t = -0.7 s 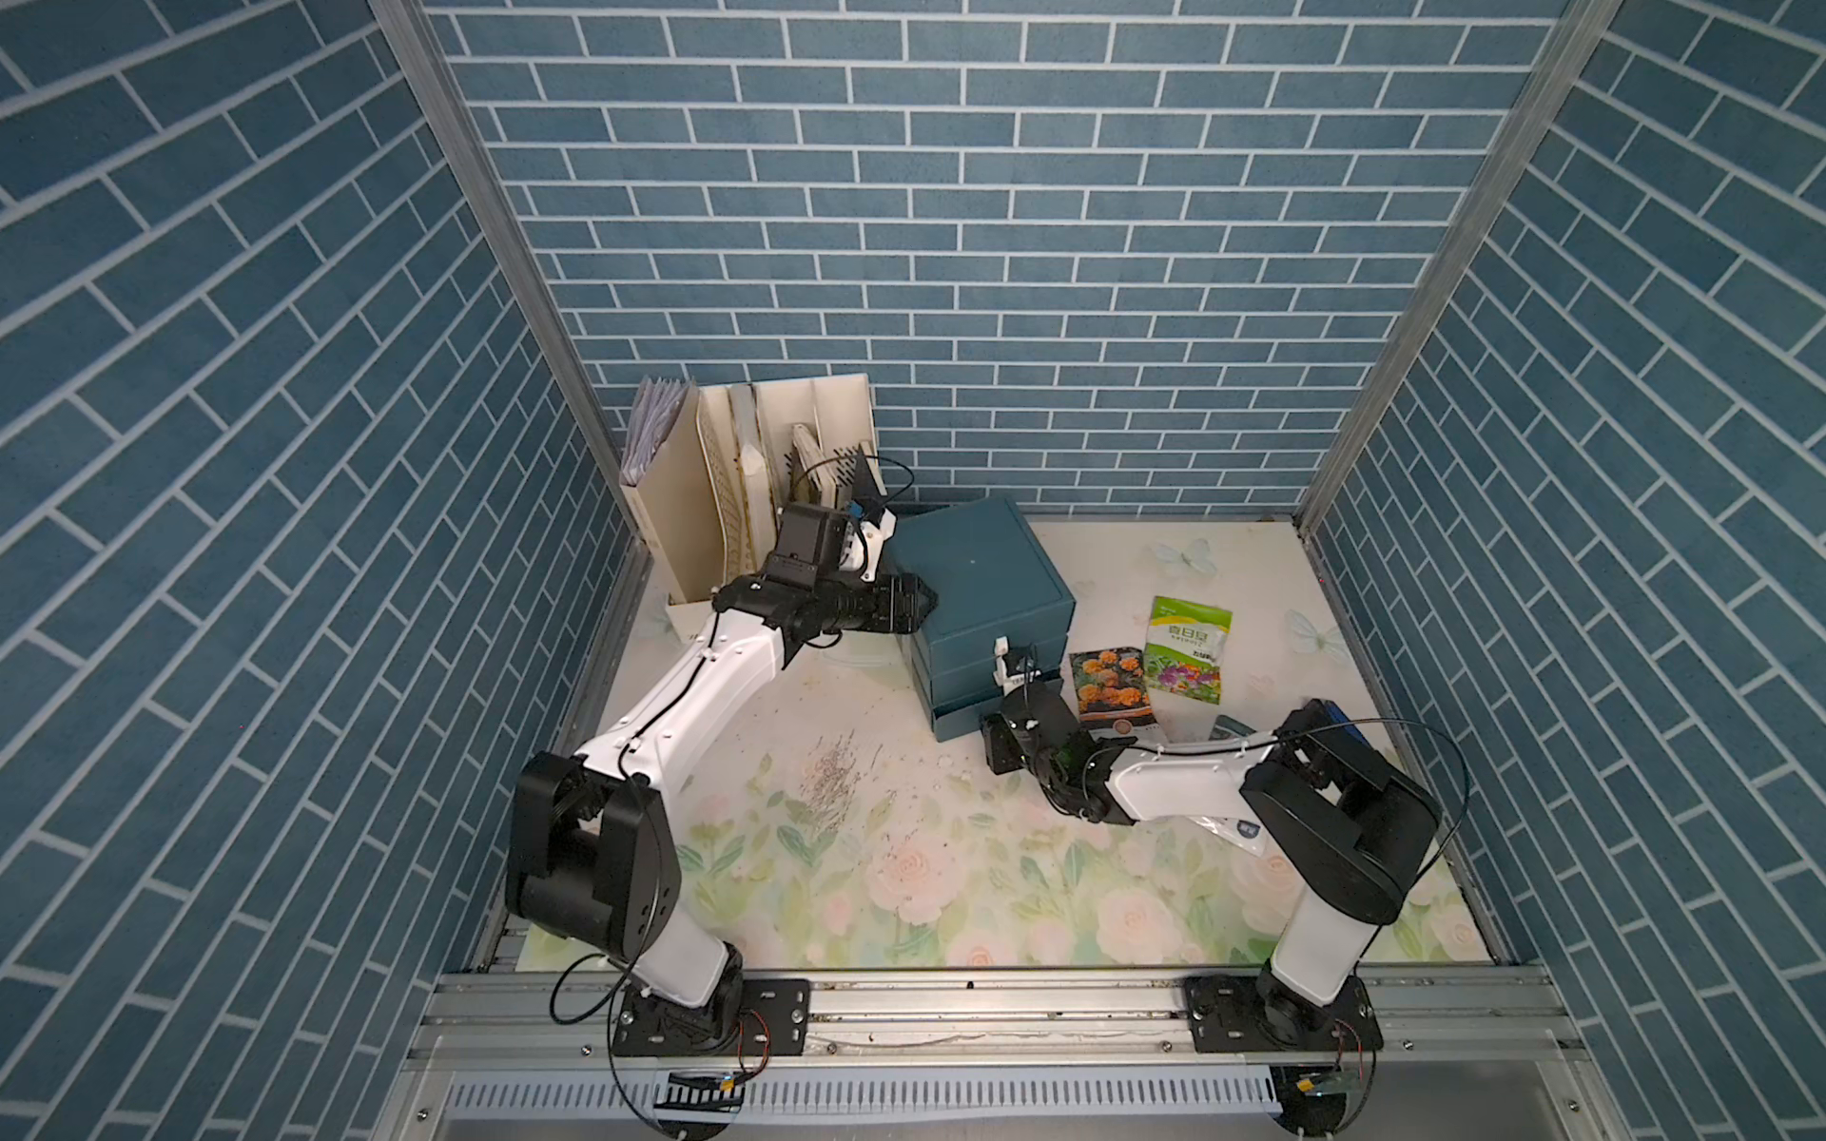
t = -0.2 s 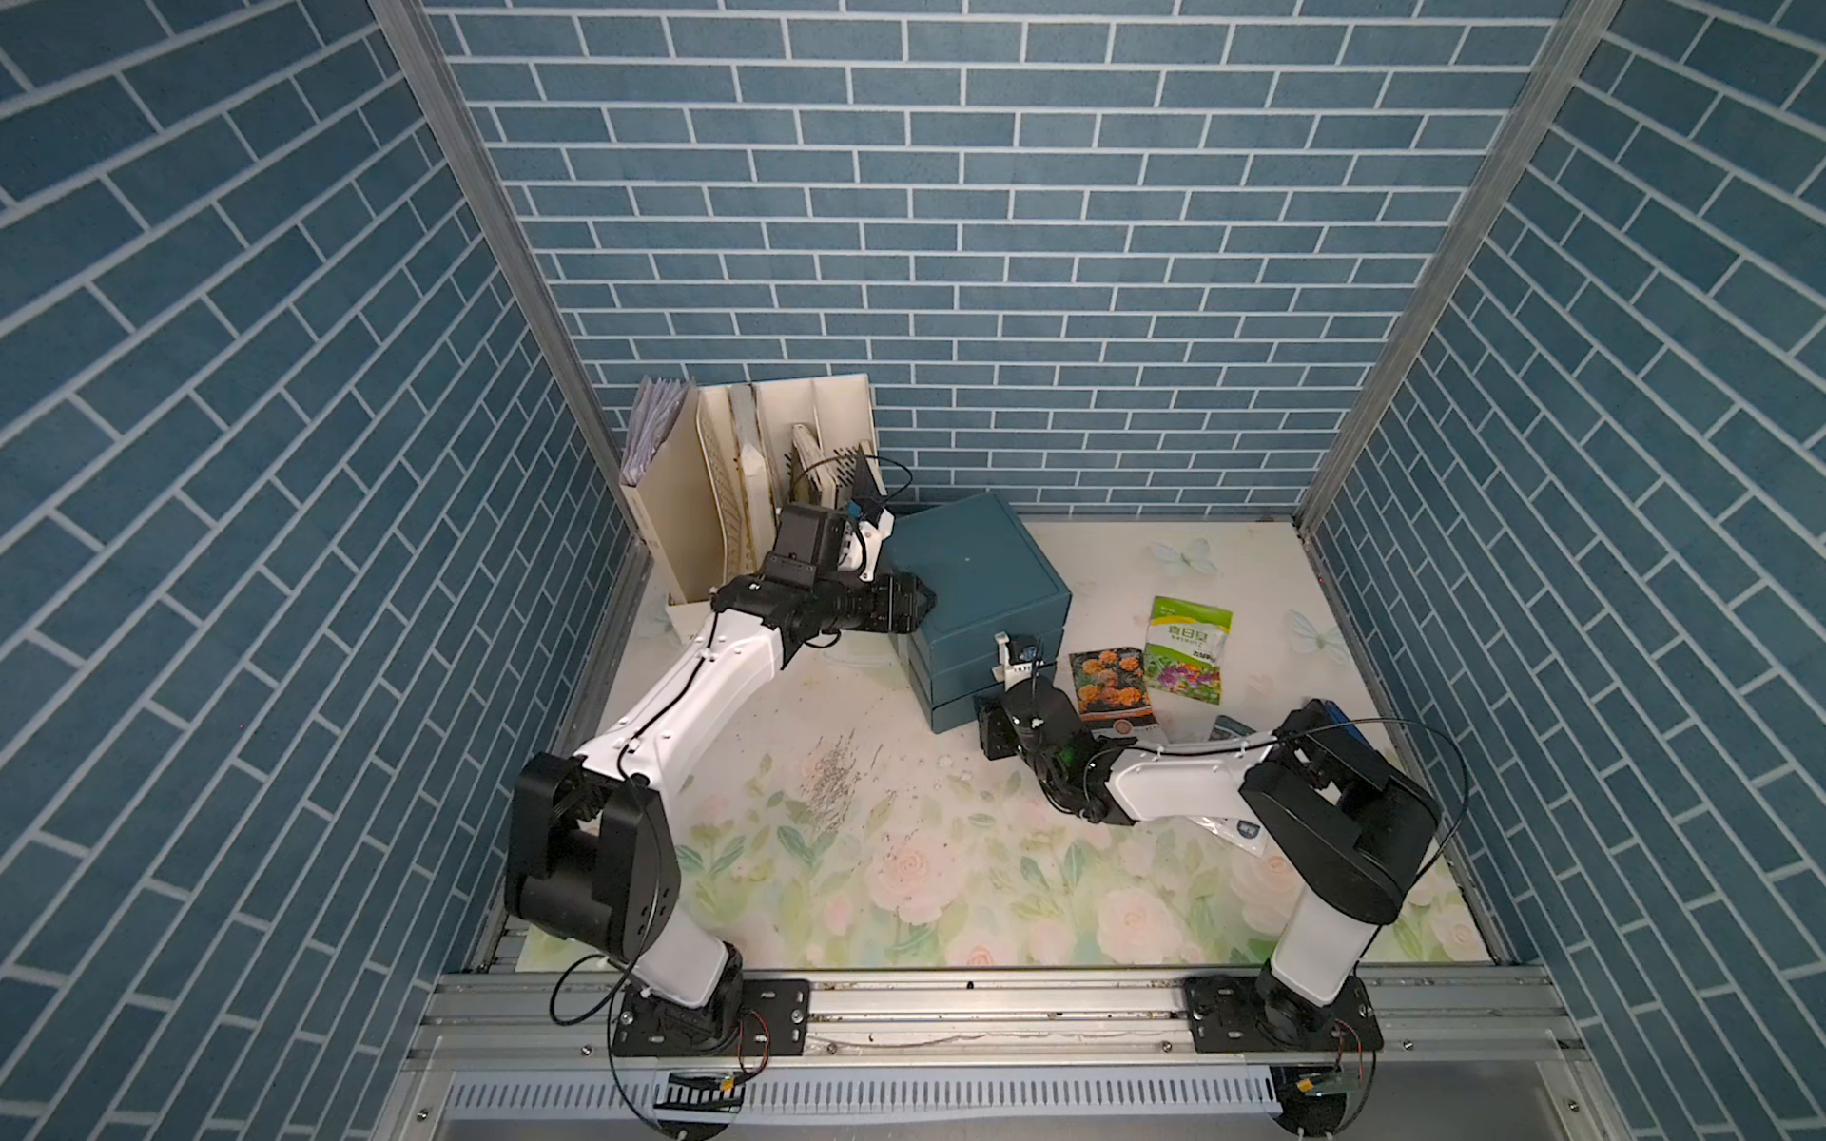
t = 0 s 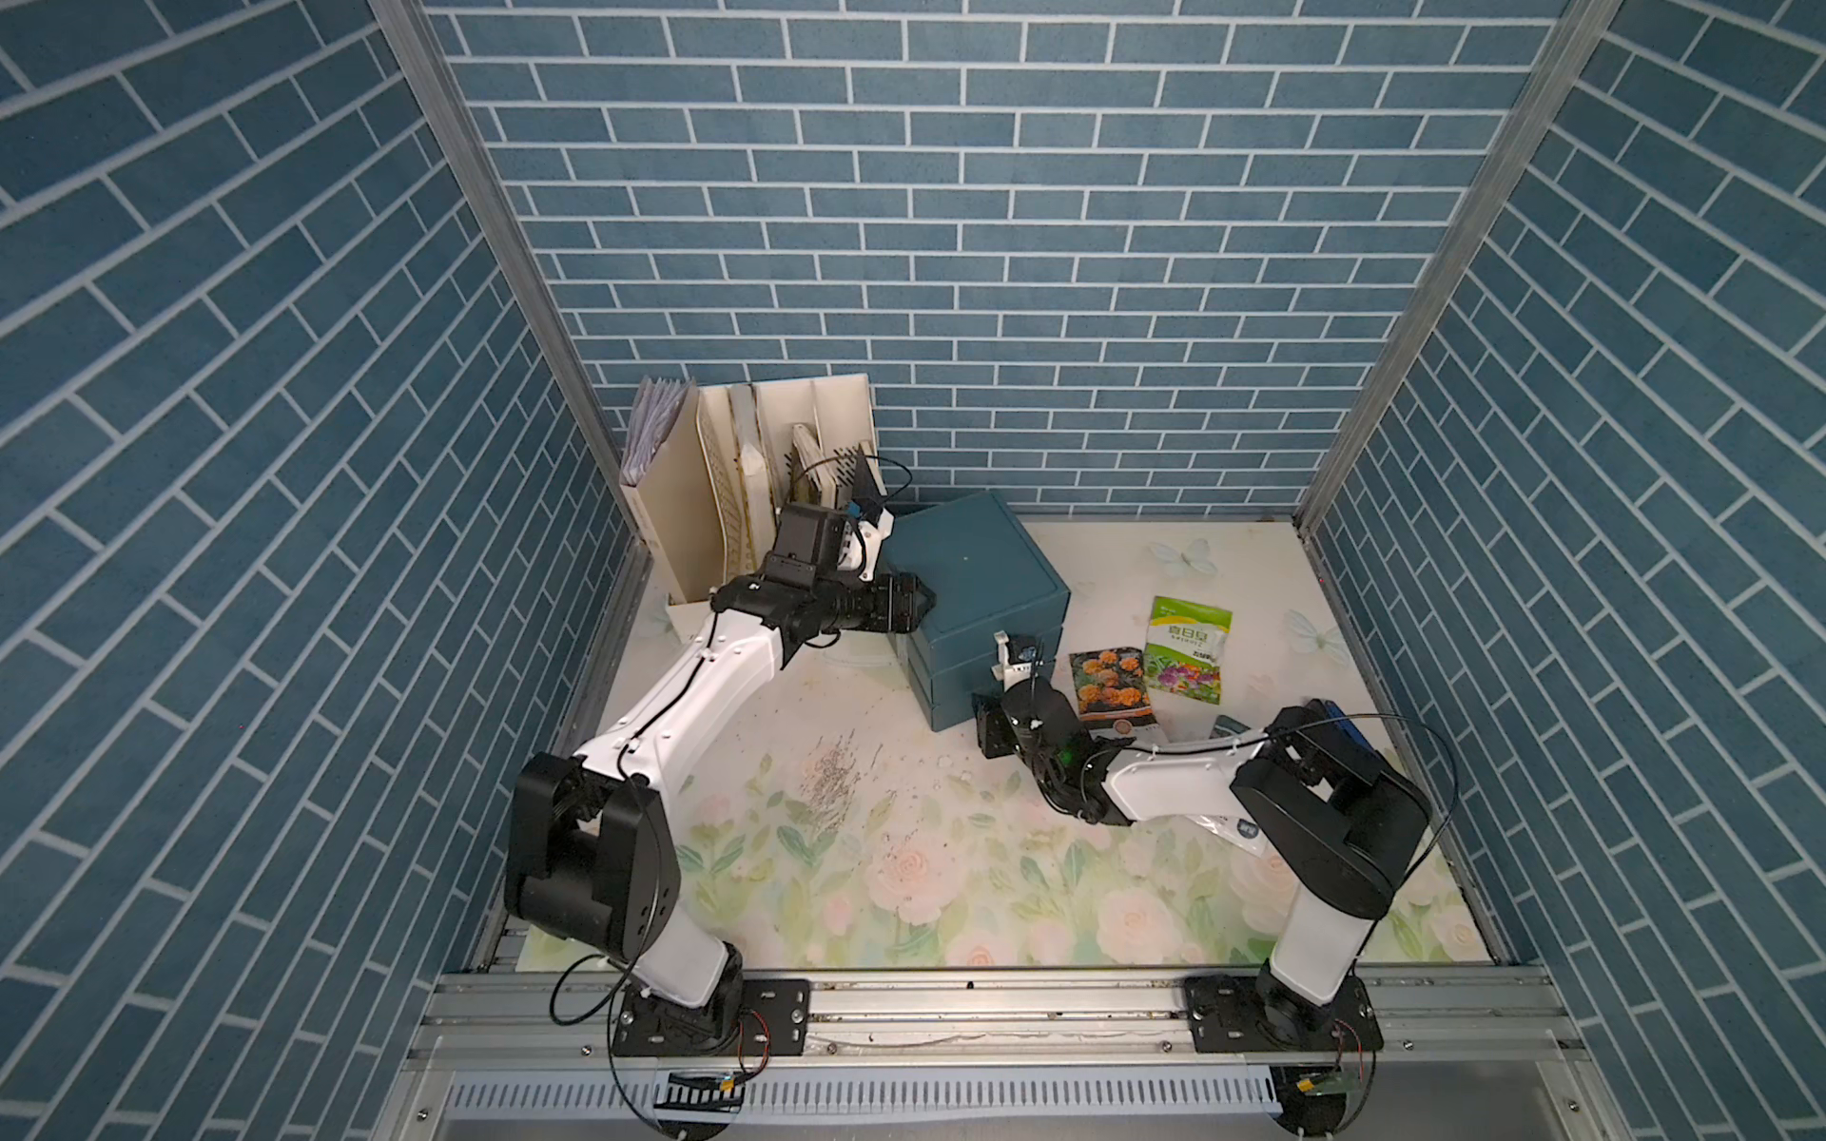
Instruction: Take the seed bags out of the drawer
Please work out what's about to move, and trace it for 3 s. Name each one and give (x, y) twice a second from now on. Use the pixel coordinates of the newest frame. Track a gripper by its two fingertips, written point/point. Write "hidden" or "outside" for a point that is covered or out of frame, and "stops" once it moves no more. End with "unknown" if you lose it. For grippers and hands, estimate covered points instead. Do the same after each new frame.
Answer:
left gripper: (930, 608)/(930, 593) (930, 608)/(930, 593) (909, 627)/(908, 601) (888, 647)/(886, 609) (855, 674)/(850, 629) (811, 697)/(801, 656) (790, 699)/(779, 659)
right gripper: (979, 705)/(996, 699) (987, 710)/(1001, 705) (1052, 709)/(1064, 691) (1117, 708)/(1127, 678) (1169, 698)/(1179, 661) (1192, 691)/(1203, 656) (1195, 702)/(1207, 667)

